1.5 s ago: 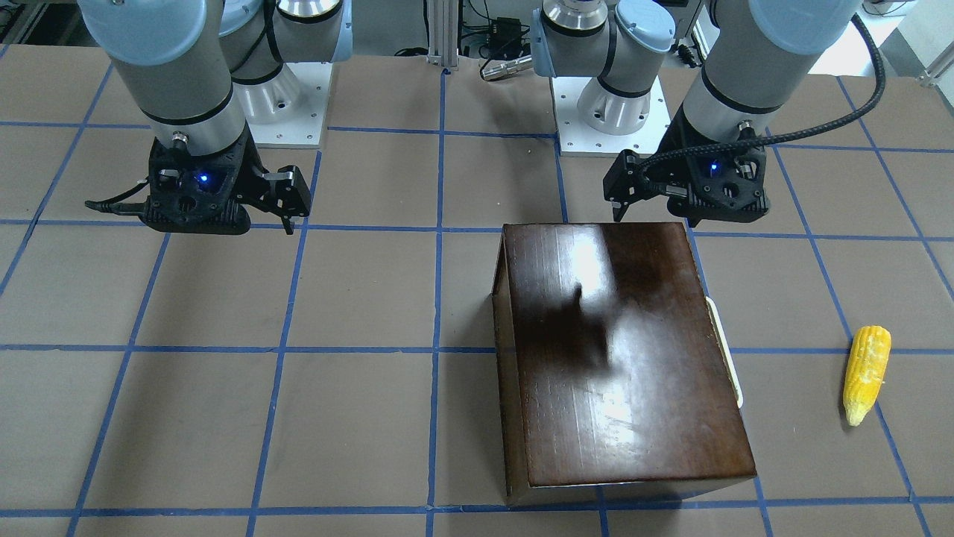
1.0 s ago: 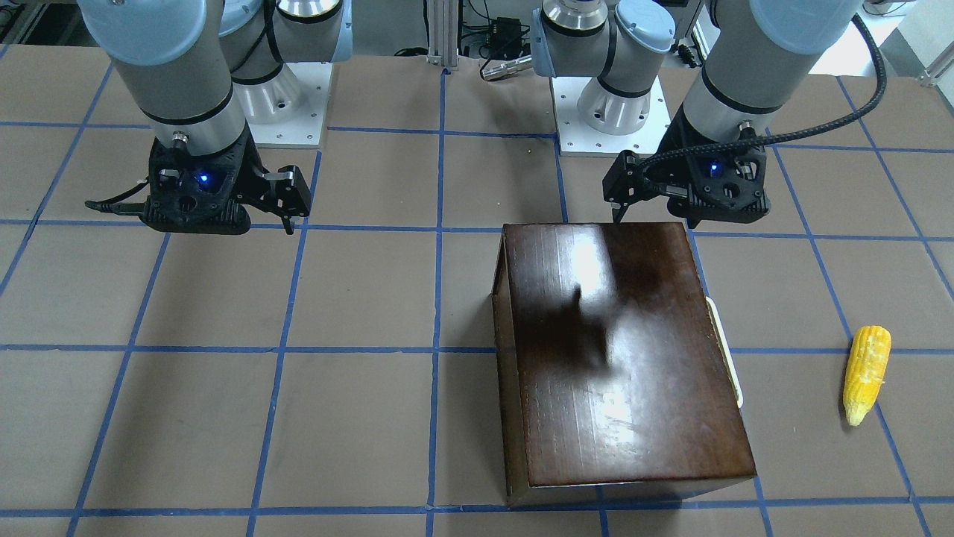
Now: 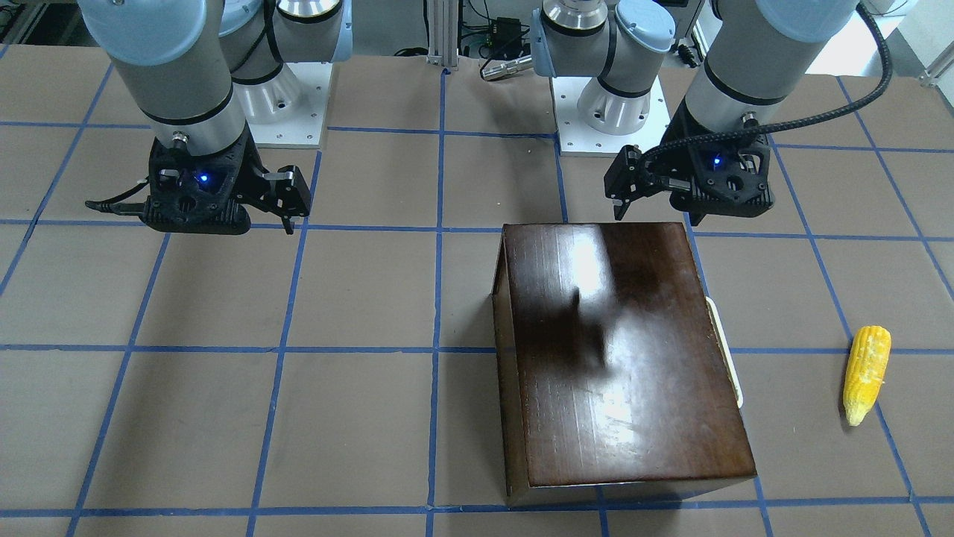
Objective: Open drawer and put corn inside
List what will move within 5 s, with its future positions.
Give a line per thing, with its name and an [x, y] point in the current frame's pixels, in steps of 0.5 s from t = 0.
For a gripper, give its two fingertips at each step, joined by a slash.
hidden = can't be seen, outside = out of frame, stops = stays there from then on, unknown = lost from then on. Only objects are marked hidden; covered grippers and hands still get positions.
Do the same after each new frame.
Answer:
robot's left gripper: [686, 222]/[618, 216] [684, 228]/[617, 222] [686, 228]/[618, 223] [687, 227]/[619, 222] [725, 232]/[657, 231] [798, 256]/[735, 257] [835, 296]/[778, 290] [801, 334]/[751, 323] [781, 345]/[736, 335] [767, 353]/[724, 343] [758, 358]/[717, 348]

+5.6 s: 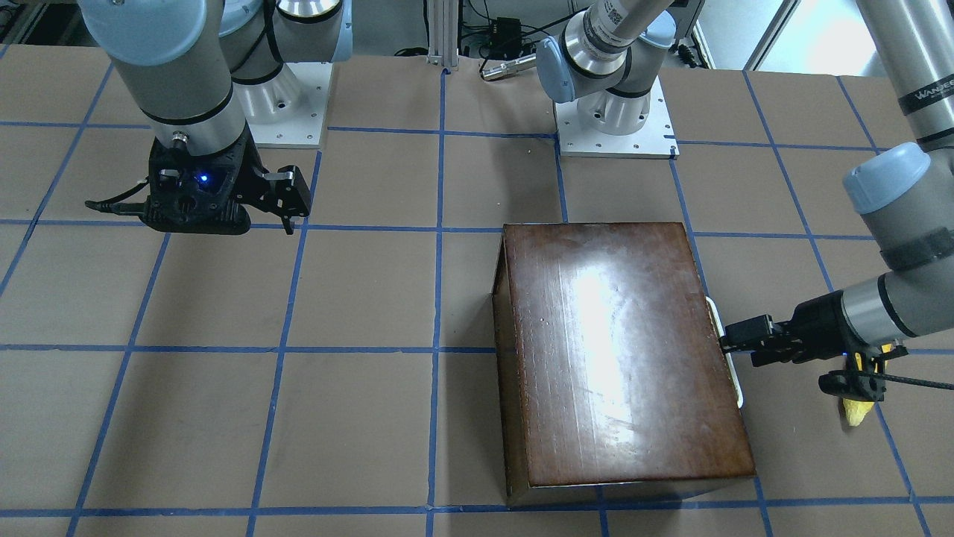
wooden drawer with white handle: [628, 355] [628, 355] [633, 355] [642, 355] [652, 355] [662, 355] [673, 355] [684, 355] [693, 355] [703, 355] [706, 355]
robot's left gripper: [747, 360]/[709, 350] [741, 357]/[703, 348] [743, 358]/[705, 349] [759, 360]/[722, 350] [770, 362]/[731, 352] [776, 361]/[737, 351] [790, 361]/[751, 350] [804, 363]/[764, 351] [816, 364]/[775, 352] [825, 365]/[784, 352] [833, 364]/[790, 351]

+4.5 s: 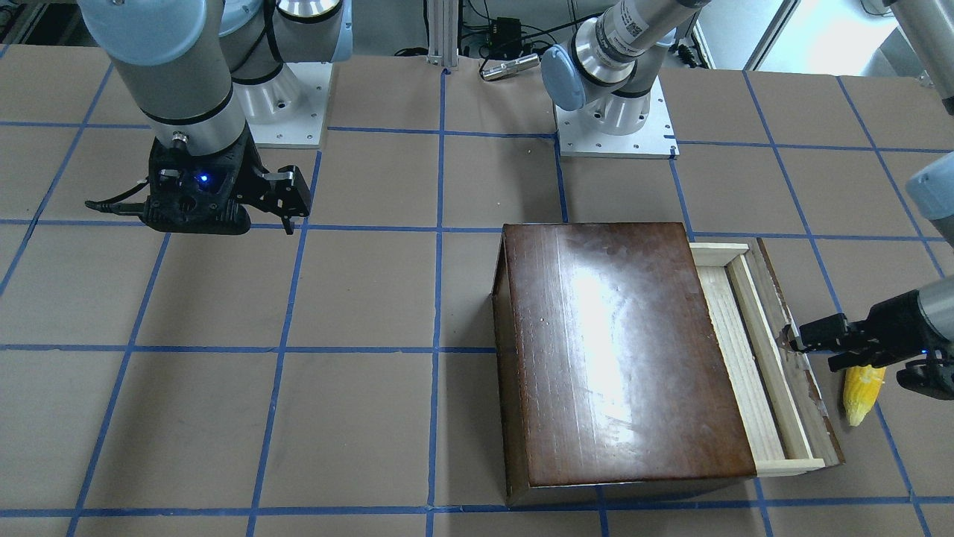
yellow corn cob: [866, 373] [866, 373] [866, 373] [866, 373] [866, 373] [866, 373] [866, 373] [880, 373] [900, 373] [886, 364] [862, 352]
robot's left gripper: [826, 365]/[785, 352] [833, 364]/[790, 351] [842, 361]/[798, 347] [904, 349]/[855, 337] [930, 361]/[876, 340] [905, 373]/[854, 346] [893, 376]/[844, 348] [882, 368]/[856, 354] [901, 363]/[887, 357] [930, 347]/[913, 342] [909, 316]/[894, 313]

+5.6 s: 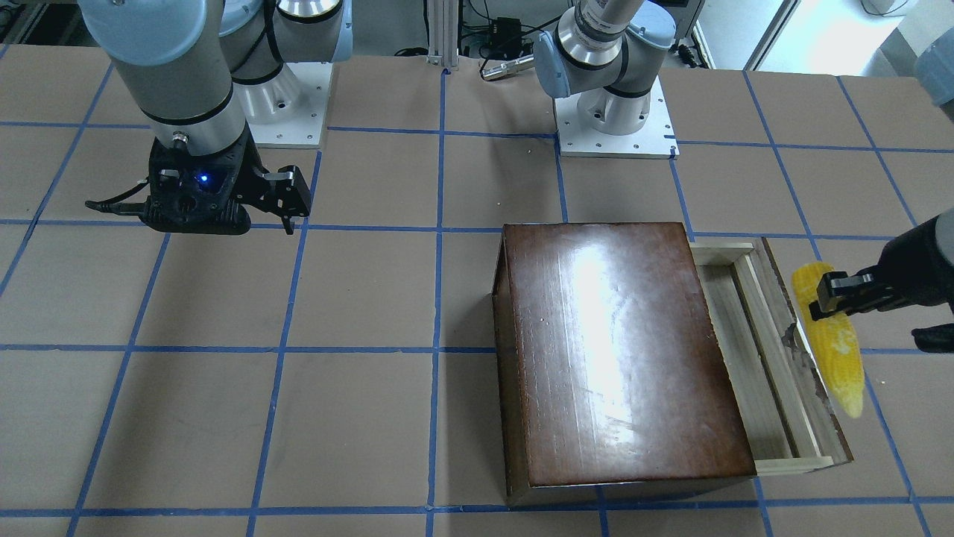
yellow corn cob: [830, 337] [786, 345] [765, 352] [758, 360] [751, 367] stops
robot's left gripper: [825, 314]/[811, 314] [778, 323]/[765, 323] [757, 335]/[745, 336] [748, 348]/[736, 348] [750, 350]/[725, 350] [772, 345]/[719, 345] [791, 334]/[734, 333] [798, 305]/[730, 302] [724, 275]/[651, 268] [694, 248]/[624, 242] [694, 233]/[624, 230]

